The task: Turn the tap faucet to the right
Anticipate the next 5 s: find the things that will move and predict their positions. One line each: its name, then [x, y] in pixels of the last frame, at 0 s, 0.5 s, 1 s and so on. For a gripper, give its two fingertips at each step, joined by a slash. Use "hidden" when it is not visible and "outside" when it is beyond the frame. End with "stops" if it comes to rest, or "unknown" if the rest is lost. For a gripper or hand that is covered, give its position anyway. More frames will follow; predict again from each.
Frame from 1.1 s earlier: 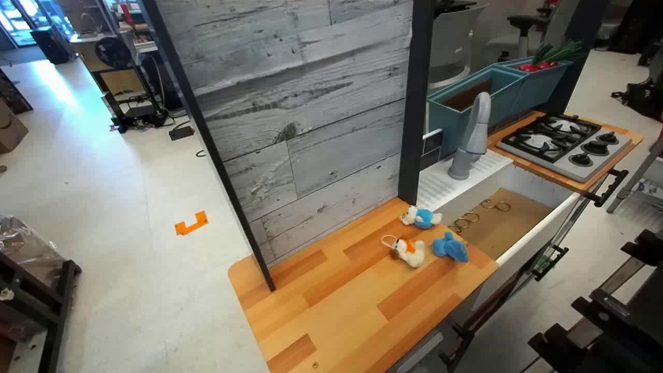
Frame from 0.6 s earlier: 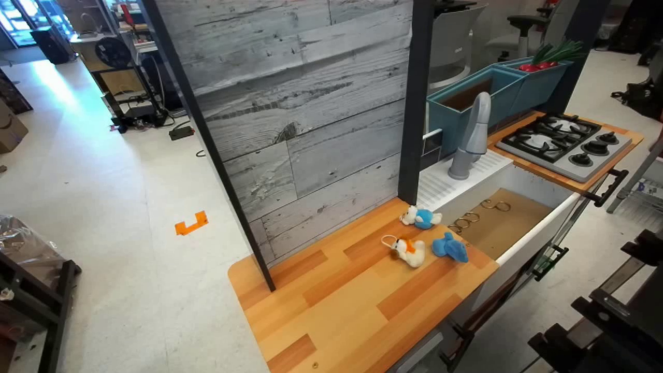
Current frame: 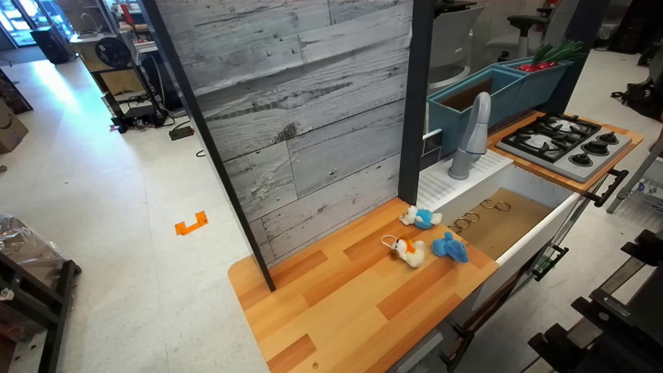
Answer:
gripper: outside outside [625, 52]/[560, 58] [581, 90]/[522, 103] [548, 121]/[495, 135] [506, 133]/[456, 142] [502, 124]/[453, 131] [506, 133]/[458, 141] [506, 136]/[458, 145] [514, 135]/[467, 148] [529, 134]/[481, 149]

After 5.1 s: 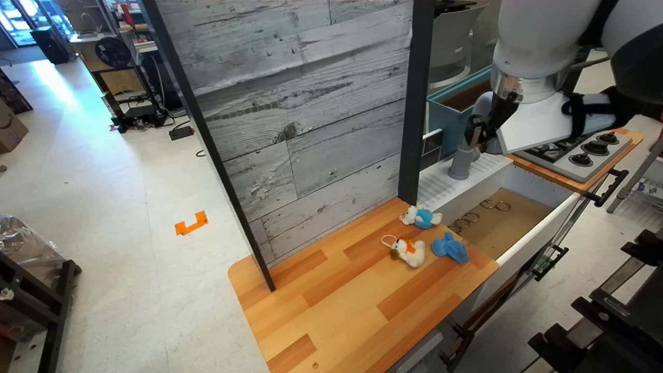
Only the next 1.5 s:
gripper: [531, 134]/[483, 148] [562, 109]/[510, 122] [572, 103]/[517, 115] [597, 92]/[536, 104]

